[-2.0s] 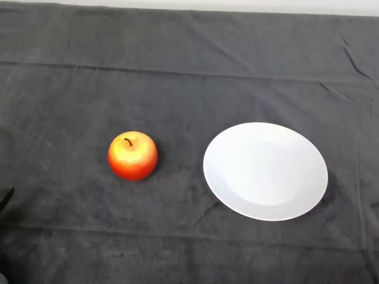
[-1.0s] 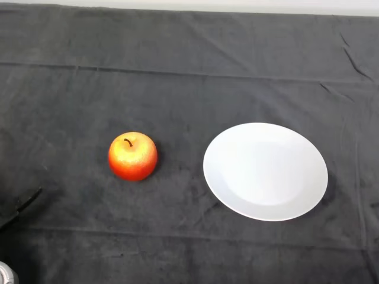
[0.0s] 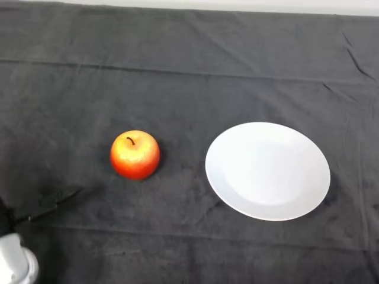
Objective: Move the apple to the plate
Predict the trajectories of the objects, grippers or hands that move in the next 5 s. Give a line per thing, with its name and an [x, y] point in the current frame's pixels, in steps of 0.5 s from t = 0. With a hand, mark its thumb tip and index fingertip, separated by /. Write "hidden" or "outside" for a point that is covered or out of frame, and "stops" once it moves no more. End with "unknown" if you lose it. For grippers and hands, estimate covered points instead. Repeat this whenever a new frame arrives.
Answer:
red and yellow apple: [133, 156] [133, 156] [133, 156] [133, 156] [133, 156] [133, 151] [140, 150] [145, 131] [153, 120] [188, 100] [221, 122]
black robot hand: [81, 189]/[0, 115] [92, 163]/[0, 83] [117, 175]/[11, 79] [138, 164]/[55, 56] [151, 172]/[83, 69] [165, 183]/[105, 79] [172, 172]/[163, 124] [176, 157]/[170, 106] [181, 143]/[176, 93] [215, 124]/[213, 73] [245, 149]/[252, 99]

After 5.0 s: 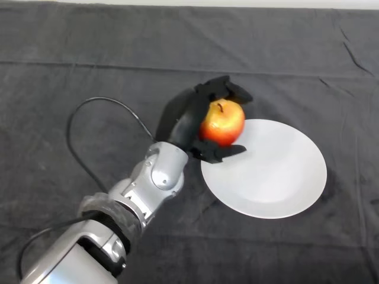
red and yellow apple: [221, 122] [239, 142] [248, 155] [253, 159] [250, 157] [247, 154] stops
black robot hand: [245, 149]/[252, 99] [261, 170]/[272, 121] [268, 185]/[281, 137] [273, 189]/[288, 137] [272, 191]/[277, 67] [250, 172]/[249, 45] [219, 163]/[196, 27] [155, 154]/[83, 22] [93, 155]/[0, 44] [48, 147]/[0, 65] [13, 146]/[0, 77]

